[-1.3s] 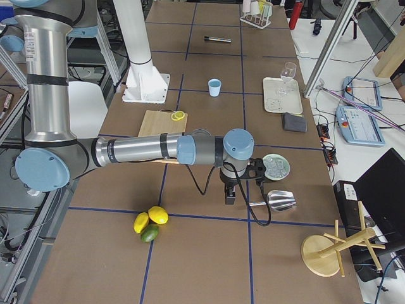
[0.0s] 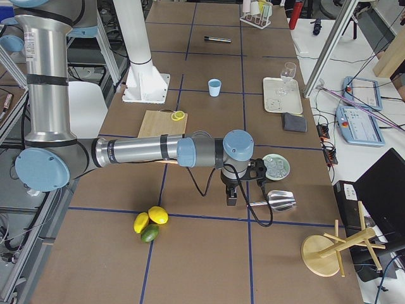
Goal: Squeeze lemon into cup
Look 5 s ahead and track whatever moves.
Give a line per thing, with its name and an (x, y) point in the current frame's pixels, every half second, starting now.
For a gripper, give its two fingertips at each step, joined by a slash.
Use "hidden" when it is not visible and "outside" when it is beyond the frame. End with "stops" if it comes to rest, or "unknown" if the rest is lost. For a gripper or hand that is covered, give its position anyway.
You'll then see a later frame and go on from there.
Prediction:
robot's right gripper: (228, 179)/(229, 201) (228, 179)/(230, 201) (229, 178)/(230, 200) (229, 178)/(230, 200) (230, 178)/(231, 200) (230, 177)/(232, 199) (231, 177)/(232, 199) (231, 177)/(233, 199) (233, 176)/(234, 198) (237, 174)/(239, 195) (240, 173)/(240, 195)

